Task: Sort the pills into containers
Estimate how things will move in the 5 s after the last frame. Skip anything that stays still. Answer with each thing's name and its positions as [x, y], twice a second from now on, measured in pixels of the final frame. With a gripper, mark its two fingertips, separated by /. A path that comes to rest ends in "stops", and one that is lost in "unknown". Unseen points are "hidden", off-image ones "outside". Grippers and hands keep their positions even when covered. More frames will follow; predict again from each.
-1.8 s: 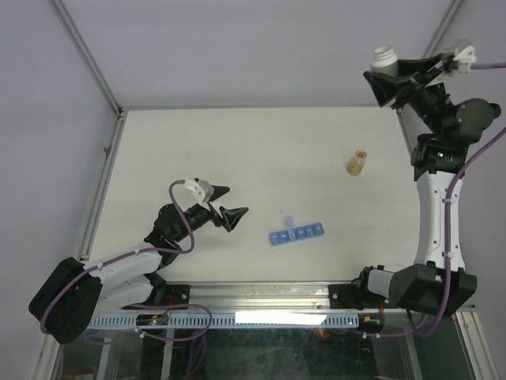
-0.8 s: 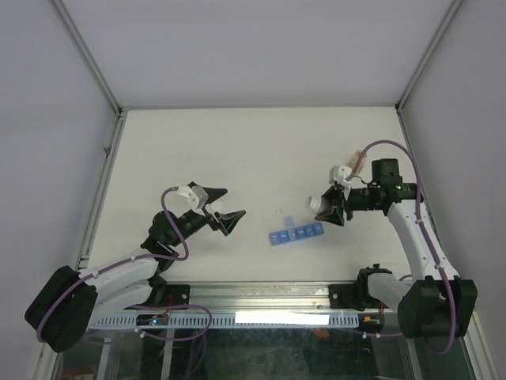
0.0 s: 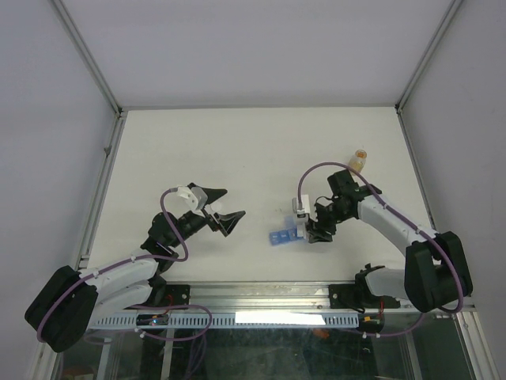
white pill bottle: [308, 227] [305, 230] hidden hidden hidden hidden hidden [308, 222] [313, 206] [316, 189] [318, 183]
robot's left gripper: [226, 190]/[244, 211] [226, 190]/[244, 211] [226, 190]/[244, 211] [226, 190]/[244, 211] [226, 191]/[244, 212] [226, 191]/[244, 212] [226, 191]/[244, 211] [225, 190]/[243, 211] [246, 200]/[258, 222] [233, 189]/[251, 195] [214, 202]/[234, 204]
robot's right gripper: [309, 240]/[307, 227] [308, 242]/[307, 228] [307, 240]/[306, 227] [308, 241]/[306, 227] [308, 243]/[306, 229] [308, 240]/[307, 226] [308, 239]/[307, 225] [308, 234]/[309, 220] [289, 211]/[292, 197] [302, 192]/[304, 177] [307, 189]/[311, 175]

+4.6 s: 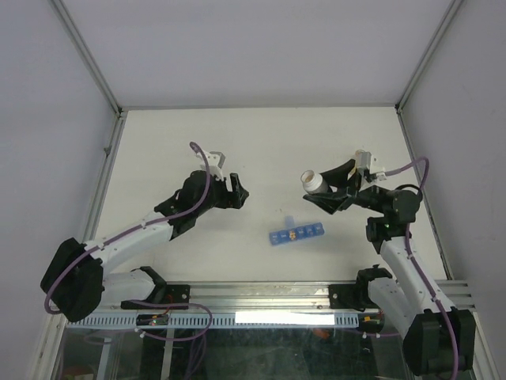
white pill bottle: [317, 184] [319, 183] [320, 182] [321, 181] [320, 189] [316, 199] [314, 202] [313, 201] [311, 201] [312, 201] [314, 207]
white bottle cap: hidden hidden hidden hidden [262, 184] [280, 190] [290, 193] [296, 195] [300, 196] [302, 197] [302, 203]
robot's left gripper: [227, 191]/[247, 193] [212, 205]/[231, 207] [208, 205]/[224, 207] [212, 206]/[222, 208] [249, 189]/[255, 192] [280, 190]/[282, 192] [291, 191]/[292, 194] [296, 195]/[297, 197] [296, 192]/[299, 195] [297, 192]/[302, 196] [301, 199]/[300, 210]
robot's right gripper: [305, 192]/[308, 176] [307, 189]/[311, 175] [308, 188]/[312, 174] [309, 188]/[314, 173] [308, 198]/[311, 183] [308, 211]/[308, 196] [302, 215]/[302, 198] [299, 214]/[301, 198] [299, 210]/[302, 195] [299, 210]/[302, 196] [300, 218]/[301, 204]

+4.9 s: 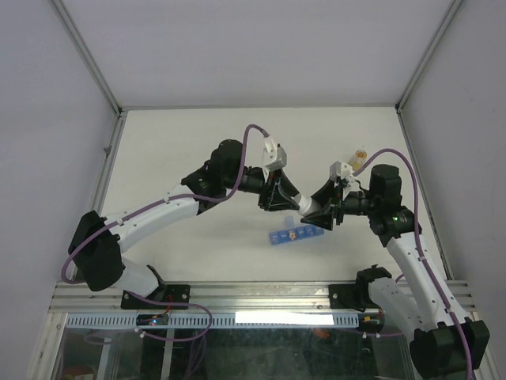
robot's left gripper: [300, 198]/[300, 208] [302, 185]/[301, 219] [270, 186]/[280, 211] [281, 186]/[298, 196] [291, 196]/[304, 203] [295, 199]/[303, 204] [299, 205]/[301, 217] [290, 191]/[293, 225] [290, 197]/[303, 212] [290, 195]/[306, 205] [297, 199]/[305, 206]

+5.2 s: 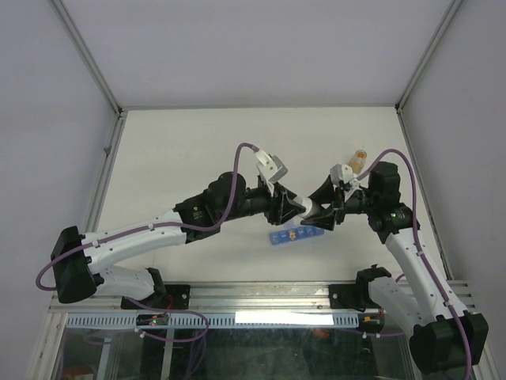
robot's left gripper: [300, 201]/[306, 210] [306, 199]/[302, 229] [283, 186]/[290, 218] [288, 194]/[302, 208] [295, 199]/[305, 207] [303, 207]/[305, 218] [295, 196]/[298, 231] [291, 200]/[302, 214] [296, 198]/[308, 207] [302, 202]/[308, 210] [302, 190]/[305, 221]

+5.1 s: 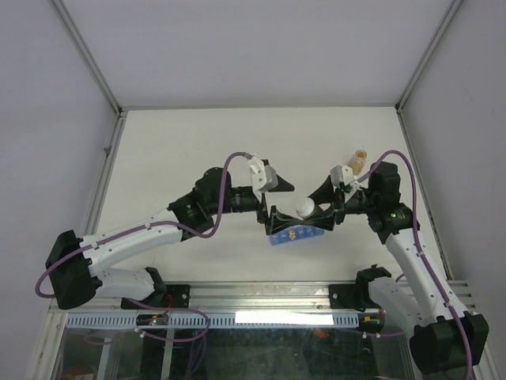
white pill bottle: [312, 209] [312, 209] [312, 209] [312, 209] [312, 209] [312, 208] [312, 208] [312, 208] [301, 213] [226, 185] [174, 179]
robot's left gripper: [294, 188]/[302, 220] [290, 188]/[307, 207] [294, 190]/[311, 203] [300, 197]/[310, 205] [304, 195]/[312, 223] [296, 185]/[309, 208] [302, 193]/[312, 205] [306, 196]/[312, 207] [299, 199]/[304, 208] [222, 173]/[232, 176] [160, 169]/[170, 165]
robot's right gripper: [300, 220]/[299, 204] [300, 219]/[299, 203] [300, 219]/[299, 203] [300, 219]/[299, 203] [300, 220]/[299, 204] [300, 219]/[300, 203] [300, 219]/[300, 203] [300, 219]/[300, 203] [301, 226]/[300, 195] [300, 217]/[303, 187] [301, 214]/[305, 185]

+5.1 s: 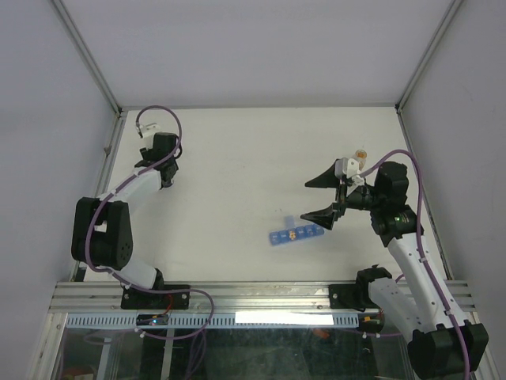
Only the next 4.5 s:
robot's left gripper: [157, 169]/[167, 165] [152, 170]/[171, 159] [233, 176]/[250, 187] [268, 219]/[274, 249] [272, 225]/[279, 253] [274, 224]/[282, 249] [277, 225]/[285, 248] [279, 225]/[286, 247] stops
robot's right gripper: [301, 214]/[305, 185] [301, 213]/[306, 184] [301, 204]/[308, 179] [300, 195]/[311, 180] [302, 194]/[312, 185] [299, 198]/[309, 190] [297, 202]/[306, 196] [296, 205]/[305, 199] [296, 207]/[305, 201] [295, 210]/[303, 204]

